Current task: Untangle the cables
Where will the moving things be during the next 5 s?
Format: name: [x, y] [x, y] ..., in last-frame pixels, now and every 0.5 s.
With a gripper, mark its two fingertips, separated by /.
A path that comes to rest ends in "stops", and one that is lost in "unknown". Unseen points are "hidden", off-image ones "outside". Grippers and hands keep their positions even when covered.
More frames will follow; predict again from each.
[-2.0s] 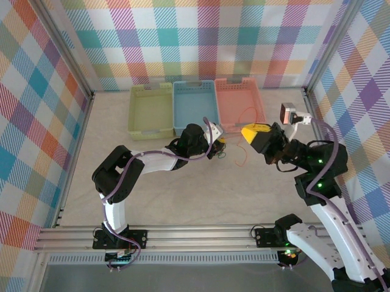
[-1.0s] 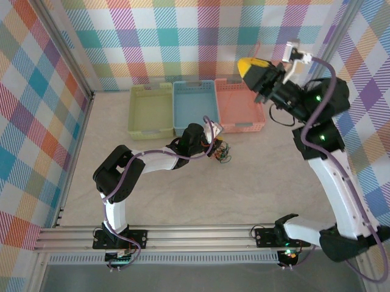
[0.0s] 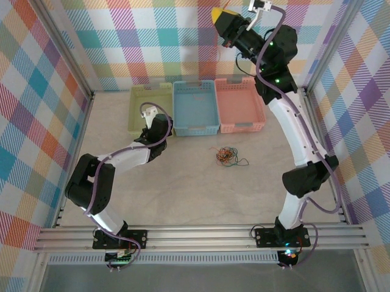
orange cable: [213, 61] [194, 92] [196, 101] [199, 109] [200, 113] stops
orange cable: [224, 155] [224, 155] [224, 155] [224, 155] [224, 155] [224, 156] [221, 155] [217, 154] [219, 152] [226, 148] [230, 145]
green cable: [230, 158] [230, 158] [230, 158] [230, 158] [231, 158] [231, 158] [229, 158] [222, 157] [221, 155] [227, 151] [230, 147]
black cable: [231, 156] [231, 156] [231, 156] [231, 156] [232, 157] [234, 158] [231, 159] [224, 161] [222, 160] [226, 156] [230, 152]
robot's left gripper: [153, 124]/[159, 122] [154, 124]/[160, 122] [158, 124]/[164, 122] [178, 124]/[185, 124] [193, 127]/[200, 129] [196, 127]/[203, 130] [204, 130]/[211, 132] [215, 136]/[220, 139] [223, 141]/[227, 146] [221, 141]/[225, 145] [218, 139]/[223, 144]
robot's right gripper: [213, 11]/[214, 11] [194, 40]/[194, 40] [191, 93]/[194, 94] [206, 103]/[212, 103] [222, 148]/[230, 146] [225, 146]/[229, 144] [227, 142]/[228, 142] [223, 137]/[223, 137] [221, 131]/[221, 131] stops

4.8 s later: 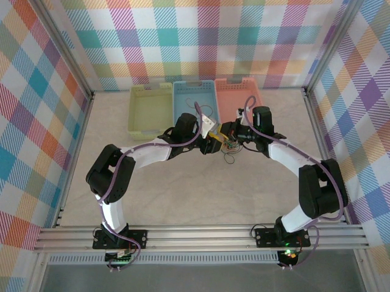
orange cable: [230, 145] [230, 144] [230, 142] [228, 143] [223, 146] [214, 150] [208, 149] [207, 141] [220, 136] [230, 132] [230, 133]
green cable: [230, 148] [230, 147] [230, 146] [229, 146] [224, 147] [214, 150] [206, 148] [207, 141] [219, 135] [229, 130] [229, 131]
black cable: [230, 152] [230, 151] [230, 151] [230, 151] [225, 155] [215, 160] [207, 155] [205, 144] [219, 133] [229, 125] [230, 127]
robot's left gripper: [219, 139]/[223, 144] [216, 138]/[221, 143] [215, 137]/[220, 141] [215, 137]/[220, 141] [215, 136]/[222, 142] [215, 136]/[221, 141] [215, 136]/[219, 139] [217, 135]/[218, 136] [219, 133]/[219, 134] [224, 131]/[225, 131] [221, 132]/[224, 135]
robot's right gripper: [218, 130]/[218, 130] [226, 127]/[233, 130] [224, 129]/[231, 132] [226, 131]/[226, 131] [218, 122]/[218, 122] [212, 127]/[213, 127] [209, 129]/[209, 129] [214, 123]/[214, 124] [225, 119]/[225, 119] [237, 119]/[238, 119] [232, 119]/[232, 119]

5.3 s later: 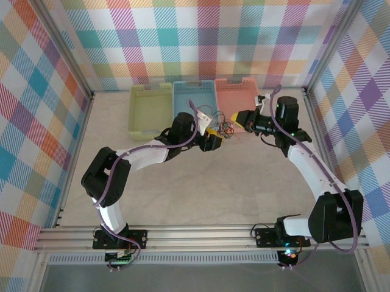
orange cable: [226, 130] [228, 142] [220, 153] [220, 154] [213, 151] [238, 146] [249, 156] [219, 157] [217, 156] stops
green cable: [224, 128] [223, 135] [218, 147] [218, 147] [217, 143] [242, 143] [249, 150] [218, 153] stops
black cable: [224, 126] [225, 147] [216, 159] [217, 158] [214, 157] [238, 150] [244, 151] [214, 162] [212, 162] [213, 160] [213, 159]
robot's left gripper: [216, 133]/[223, 139] [203, 139]/[213, 144] [200, 140]/[210, 144] [201, 139]/[209, 142] [199, 139]/[201, 139] [185, 144]/[188, 144] [186, 148]/[192, 150] [189, 147]/[198, 150] [195, 148]/[205, 150] [197, 148]/[206, 149] [199, 144]/[208, 146]
robot's right gripper: [232, 117]/[232, 118] [230, 131]/[230, 131] [224, 138]/[224, 138] [222, 139]/[222, 139] [226, 137]/[226, 137] [261, 130]/[261, 130] [257, 130]/[258, 130] [230, 137]/[230, 137] stops

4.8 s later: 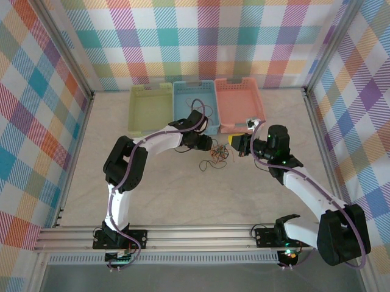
orange cable: [219, 154] [218, 154] [215, 153] [207, 150] [207, 154] [209, 154] [207, 156] [200, 163] [200, 166] [203, 167] [204, 164]
green cable: [219, 151] [218, 150] [217, 149] [217, 144] [220, 145] [221, 144] [217, 149] [210, 159] [207, 162] [205, 159] [202, 156]
black cable: [213, 159] [212, 158] [210, 158] [208, 156] [210, 158] [214, 157] [212, 162] [207, 172] [208, 175] [213, 174] [215, 169]
robot's left gripper: [199, 144]/[208, 146] [202, 147]/[211, 149] [202, 147]/[202, 147] [187, 143]/[188, 143] [186, 151]/[186, 151] [189, 150]/[190, 150] [186, 149]/[186, 149] [184, 154]/[185, 154] [180, 157]/[180, 158] [183, 153]/[183, 153] [185, 154]/[186, 154]
robot's right gripper: [229, 137]/[229, 137] [229, 138]/[229, 137] [230, 137]/[230, 137] [250, 132]/[250, 132] [259, 134]/[259, 134] [264, 126]/[264, 126] [261, 131]/[261, 131] [256, 131]/[256, 131] [240, 130]/[249, 130] [200, 158]/[208, 150] [200, 146]/[207, 142]

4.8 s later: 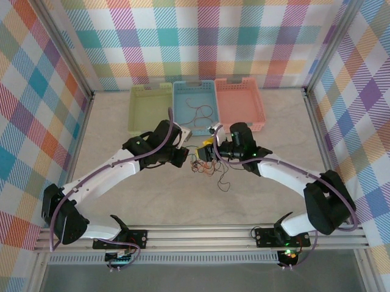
orange cable: [205, 167] [203, 159] [202, 155] [204, 162] [206, 161] [206, 161] [206, 162] [202, 162] [190, 173] [193, 170] [202, 160]
green cable: [204, 158] [200, 154] [199, 152] [203, 152] [210, 145] [211, 144] [209, 145] [203, 149] [198, 150] [202, 144] [210, 137]
black cable: [216, 173] [212, 163] [210, 158] [214, 169] [216, 162] [216, 162] [216, 162] [207, 163] [182, 185] [185, 188] [198, 174]
robot's left gripper: [184, 154]/[184, 154] [184, 154]/[184, 154] [184, 154]/[184, 154] [185, 155]/[186, 155] [187, 156]/[187, 156] [189, 158]/[189, 158] [190, 158]/[190, 158] [187, 158]/[187, 159] [177, 156]/[177, 156] [180, 150]/[180, 150] [187, 134]/[187, 134]
robot's right gripper: [196, 150]/[203, 144] [207, 145]/[214, 142] [211, 147]/[221, 142] [207, 154]/[217, 142] [198, 154]/[206, 141] [196, 152]/[205, 139] [200, 147]/[208, 139] [208, 146]/[217, 140] [215, 149]/[225, 144] [221, 145]/[234, 142] [238, 134]/[254, 134]

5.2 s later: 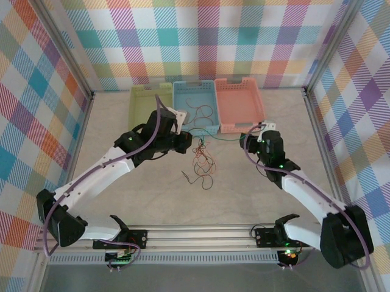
orange cable: [204, 158] [199, 155] [199, 155] [199, 155] [199, 155] [206, 158] [212, 160] [214, 162] [215, 166] stops
green cable: [213, 135] [206, 128] [205, 128] [204, 128] [202, 127] [198, 121] [194, 115] [194, 114] [198, 112] [209, 106] [221, 99]
robot's left gripper: [190, 138]/[190, 138] [183, 136]/[184, 136] [186, 137]/[186, 137] [187, 137]/[188, 137] [186, 136]/[186, 136] [180, 134]/[180, 134] [176, 127]/[176, 127] [173, 125]/[173, 125] [179, 121]/[180, 121] [197, 111]/[197, 111] [216, 100]/[217, 100]
robot's right gripper: [245, 134]/[260, 135] [265, 130]/[279, 136] [209, 151]/[217, 144] [189, 154]/[197, 144] [195, 143]/[195, 143] [208, 147]/[208, 147] [212, 154]/[212, 154] [216, 154]/[216, 154] [220, 151]/[232, 147] [254, 147]/[268, 151] [255, 149]/[269, 154]

